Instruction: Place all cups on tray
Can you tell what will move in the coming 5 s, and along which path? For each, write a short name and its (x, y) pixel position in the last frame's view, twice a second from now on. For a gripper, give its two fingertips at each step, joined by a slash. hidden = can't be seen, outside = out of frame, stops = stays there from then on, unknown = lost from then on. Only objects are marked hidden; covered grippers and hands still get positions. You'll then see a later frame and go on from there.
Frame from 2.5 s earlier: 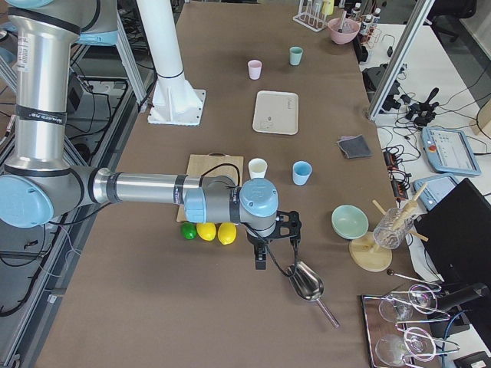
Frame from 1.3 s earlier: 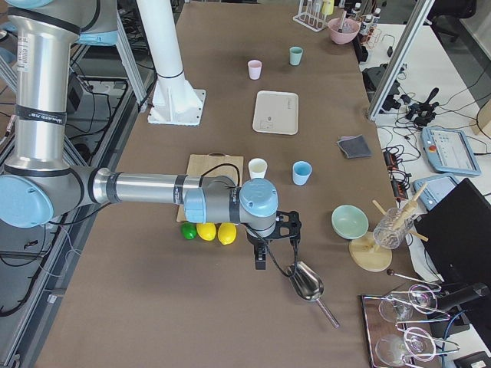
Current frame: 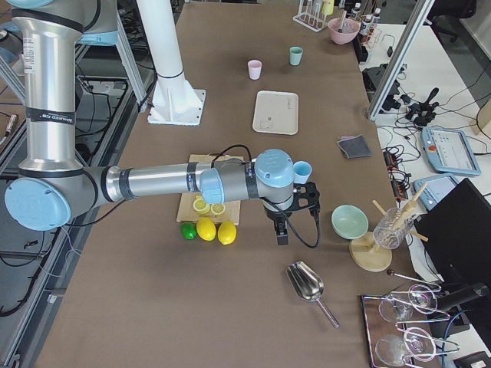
robot's left gripper: outside outside/(290, 2) (297, 7)/(294, 11) (298, 18)/(297, 22) (283, 40)/(283, 44) (273, 50)/(271, 55) (266, 56)/(264, 61) (262, 58)/(260, 63) (257, 62)/(256, 65) (257, 62)/(257, 62) (262, 62)/(262, 62)
robot's right gripper: (278, 213)/(282, 240) (279, 205)/(283, 232) (278, 200)/(283, 226) (283, 190)/(285, 215) (281, 187)/(282, 210) (276, 175)/(276, 197) (275, 166)/(274, 187) (275, 163)/(274, 184) (275, 163)/(275, 184) (274, 163)/(274, 184) (271, 164)/(271, 184)

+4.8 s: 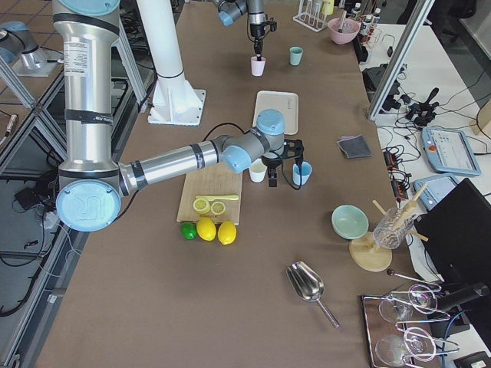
pink cup: (258, 66) (264, 69) (266, 73) (268, 78) (269, 83) (269, 87) hidden hidden hidden hidden hidden
cream cup: (258, 169) (258, 169) (258, 167) (258, 165) (261, 158) (266, 142) (269, 126) (273, 110) (272, 108) (269, 112) (268, 114)
robot's left gripper: (259, 61)/(259, 61) (265, 64)/(265, 64) (267, 65)/(267, 65) (268, 67)/(268, 67) (269, 77)/(269, 77) (270, 83)/(270, 83) (269, 84)/(268, 88) (276, 71)/(274, 77) (292, 49)/(290, 55) (307, 31)/(304, 38) (309, 33)/(306, 40)
robot's right gripper: (273, 164)/(273, 184) (265, 164)/(265, 183) (257, 166)/(257, 183) (257, 174)/(257, 178) (259, 164)/(259, 165) (268, 148)/(268, 148) (273, 131)/(273, 131) (273, 111)/(273, 111) (271, 111)/(271, 111) (268, 116)/(268, 117) (267, 118)/(267, 119)

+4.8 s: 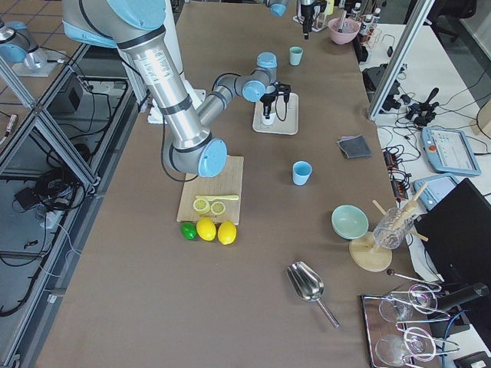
green cup: (295, 56) (295, 56) (295, 56) hidden hidden hidden hidden (305, 70) (305, 68) (305, 68) hidden
blue cup: (302, 173) (302, 173) (302, 173) (302, 173) (302, 173) (302, 173) (302, 173) (302, 173) (302, 175) (299, 160) (298, 140)
robot's left gripper: (309, 32)/(306, 39) (308, 34)/(305, 40) (305, 37)/(302, 43) (299, 44)/(297, 50) (296, 52)/(296, 53) (300, 53)/(300, 53) (305, 61)/(305, 62) (305, 65)/(305, 65) (305, 64)/(305, 64) (304, 63)/(304, 63) (299, 70)/(299, 71)
robot's right gripper: (267, 118)/(267, 118) (268, 115)/(268, 118) (274, 100)/(272, 114) (281, 96)/(277, 111) (290, 100)/(287, 116) (296, 123)/(296, 139) (305, 150)/(307, 167) (304, 174)/(306, 192) (296, 177)/(297, 189) (298, 166)/(298, 167) (302, 139)/(302, 140)

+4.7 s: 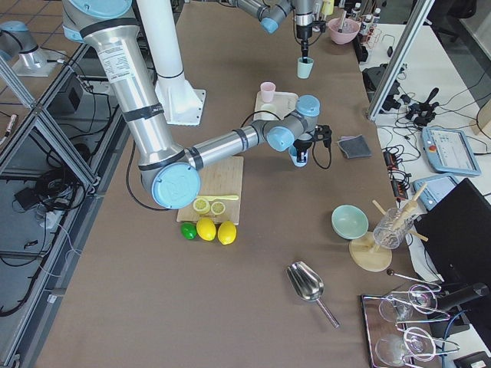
green cup: (305, 67) hidden hidden hidden hidden hidden hidden hidden hidden (285, 94) (285, 94)
blue cup: (298, 155) (298, 134) (298, 113) (293, 113) (288, 112) (287, 114) stops
robot's left gripper: (304, 63)/(304, 63) (295, 76)/(295, 76) (287, 85)/(287, 86) (286, 85)/(286, 90) (297, 69)/(297, 76) (303, 50)/(304, 56) (304, 39)/(303, 45) (301, 25)/(298, 31) (297, 17)/(294, 24) (293, 4)/(289, 12) outside/(286, 8)
robot's right gripper: (299, 160)/(299, 160) (302, 130)/(302, 131) (297, 118)/(297, 118) (290, 111)/(290, 112) (285, 112)/(285, 113) (286, 119)/(286, 119) (300, 107)/(298, 120) (303, 120)/(302, 138) (297, 166)/(299, 186) (301, 180)/(304, 201) (292, 213)/(295, 236)

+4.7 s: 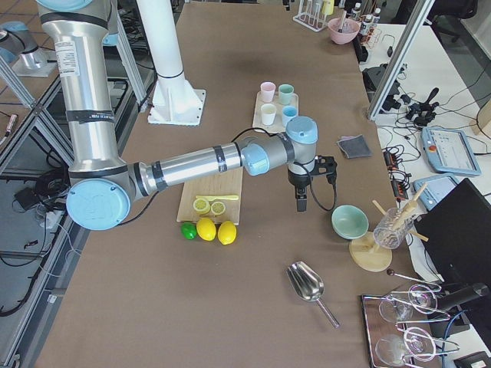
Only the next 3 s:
robot's left gripper: (292, 2)/(288, 10) outside/(285, 6) outside/(283, 0) stops
robot's right gripper: (299, 189)/(301, 210) (289, 225)/(291, 249) (265, 252)/(264, 279) (266, 250)/(265, 277) (278, 235)/(276, 262) stops

